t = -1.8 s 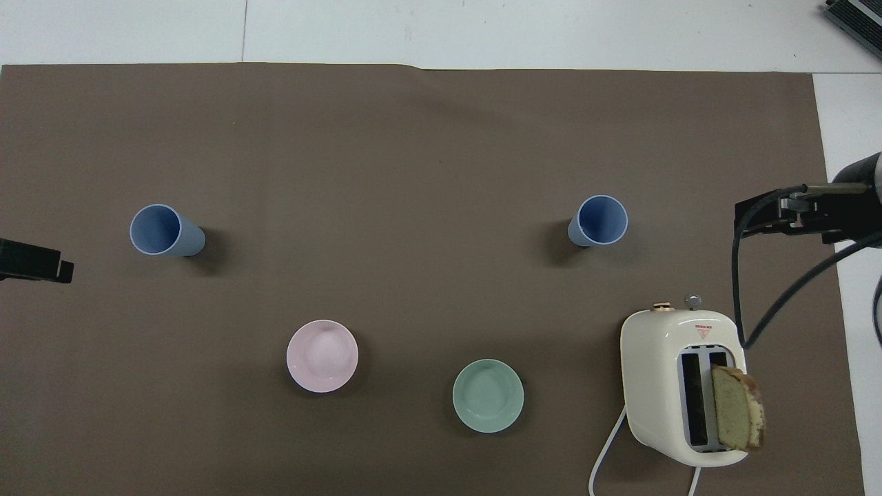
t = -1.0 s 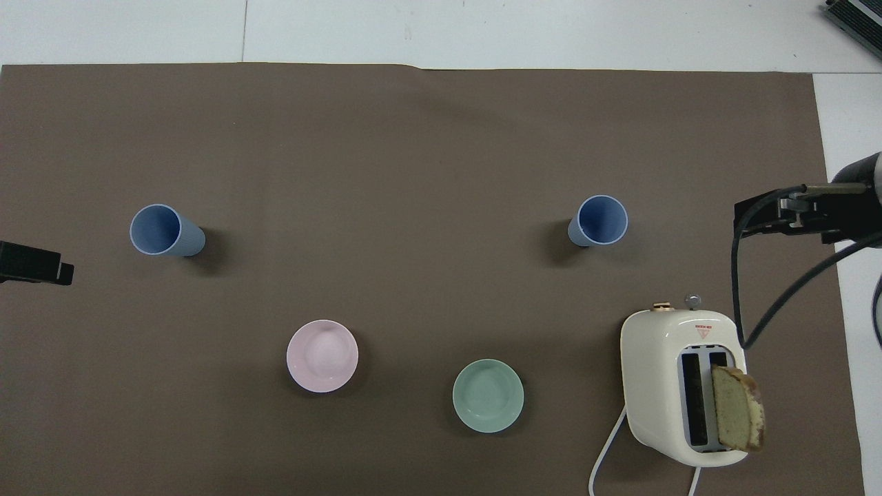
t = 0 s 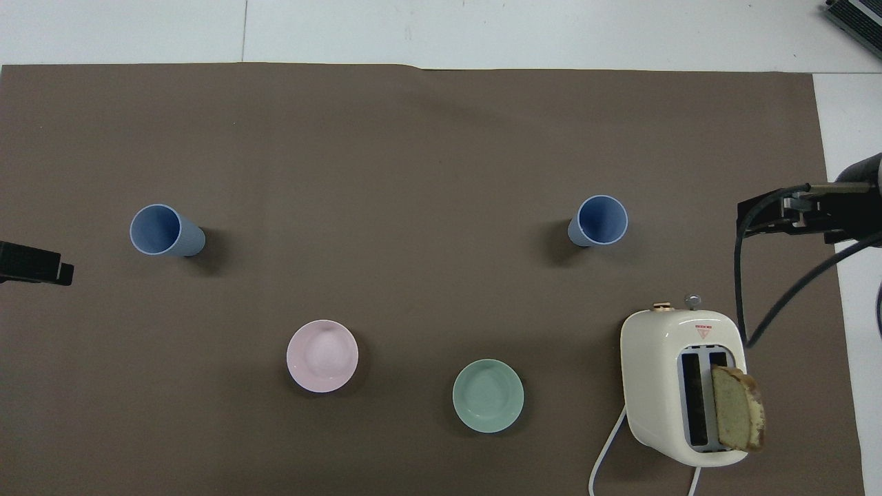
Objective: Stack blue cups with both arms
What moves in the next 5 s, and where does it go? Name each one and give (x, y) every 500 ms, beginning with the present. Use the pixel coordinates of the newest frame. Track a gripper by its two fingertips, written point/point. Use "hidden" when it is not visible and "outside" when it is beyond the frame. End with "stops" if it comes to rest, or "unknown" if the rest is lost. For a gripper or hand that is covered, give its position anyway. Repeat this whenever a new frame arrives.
blue cup: (165, 231) (165, 231) (165, 231) (165, 231) (165, 231) (165, 231) (165, 231) (165, 232) (164, 228) (220, 202) (336, 208)
robot's left gripper: (58, 276)/outside (58, 276)/outside (46, 268)/outside (55, 250)/outside (96, 228)/(29, 234) (128, 229)/(73, 241) (146, 233)/(94, 248) (146, 241)/(125, 248) (136, 237)/(134, 238) (183, 208)/(181, 209) (318, 221)/(316, 222)

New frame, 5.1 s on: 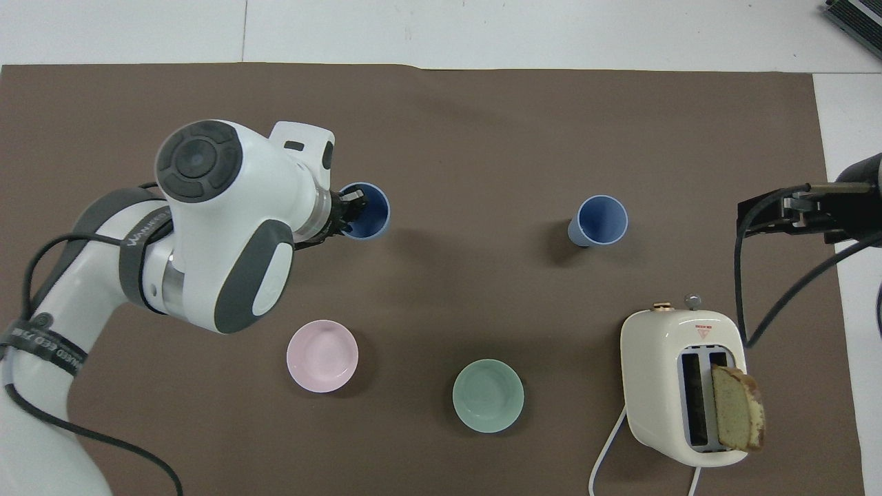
blue cup: (361, 211) (408, 216) (415, 222) stops
robot's left gripper: (339, 225)/(337, 227) (391, 229)/(389, 231) (398, 236)/(395, 237) (403, 229)/(380, 244) (353, 192)/(305, 221) (245, 200)/(186, 220) (169, 224)/(104, 229) (129, 236)/(59, 236) (96, 249)/(18, 248) (68, 266)/outside (66, 267)/outside
robot's right gripper: (825, 234)/(742, 229) (825, 234)/(742, 229) (825, 234)/(742, 229) (825, 234)/(742, 229) (825, 234)/(742, 229) (825, 228)/(742, 223) (798, 203)/(720, 198) (727, 188)/(664, 185) (672, 194)/(616, 194) (658, 199)/(605, 200) (646, 218)/(600, 219)

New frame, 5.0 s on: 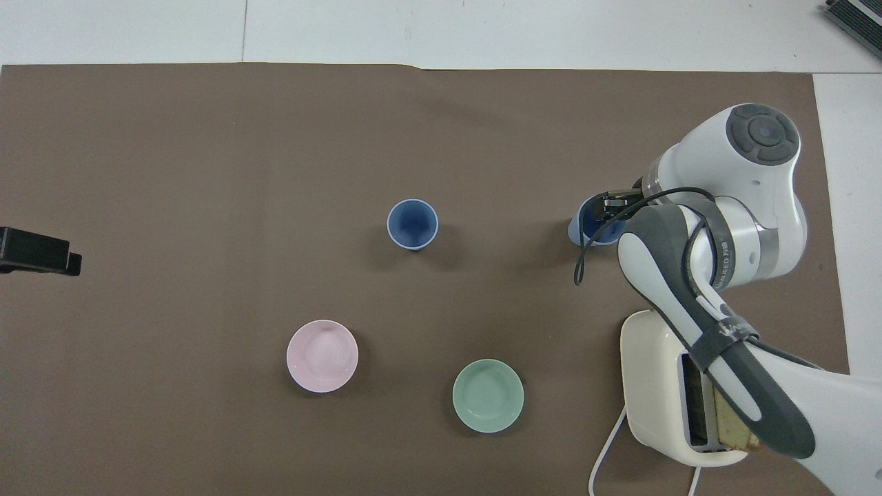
blue cup: (598, 222) (597, 221) (606, 215) (528, 220) (437, 231) (419, 220) (412, 215) stops
robot's right gripper: (646, 218)/(600, 219) (626, 222)/(612, 223) (629, 216)/(626, 216) (552, 223)/(549, 223) (463, 236)/(459, 236) (443, 221)/(440, 221) (440, 217)/(437, 217) (440, 218)/(437, 218) (439, 221)/(431, 220) (480, 218)/(426, 211) (652, 219)/(585, 204)

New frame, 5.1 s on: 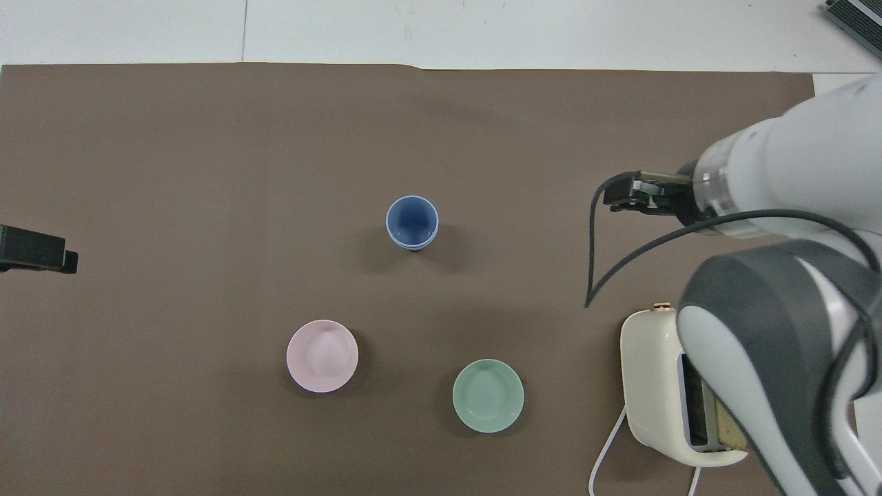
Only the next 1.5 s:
robot's right gripper: (687, 220)/(618, 205) (808, 228)/(730, 216) (833, 235)/(750, 223) (833, 233)/(750, 224)

